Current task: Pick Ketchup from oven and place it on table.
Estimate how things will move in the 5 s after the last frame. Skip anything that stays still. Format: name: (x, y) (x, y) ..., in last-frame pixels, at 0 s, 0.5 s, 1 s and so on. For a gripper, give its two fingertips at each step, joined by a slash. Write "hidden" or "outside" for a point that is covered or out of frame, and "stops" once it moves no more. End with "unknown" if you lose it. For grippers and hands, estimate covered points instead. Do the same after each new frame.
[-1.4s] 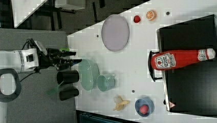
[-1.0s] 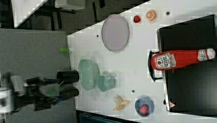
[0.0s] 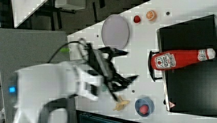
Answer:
red plush ketchup bottle: (180, 59) (180, 59) (181, 61) (181, 62) (180, 62) (144, 54) (108, 47) (94, 47) (109, 59) (129, 66) (137, 68)
black two-finger gripper: (129, 53)/(139, 75) (166, 53)/(172, 76) (167, 54)/(170, 73) (167, 55)/(169, 71) (165, 55)/(168, 71) (135, 53)/(138, 64) (106, 52)/(109, 57) (95, 55)/(99, 57) (109, 64)/(112, 67) (129, 70)/(132, 73) (134, 73)/(137, 76)

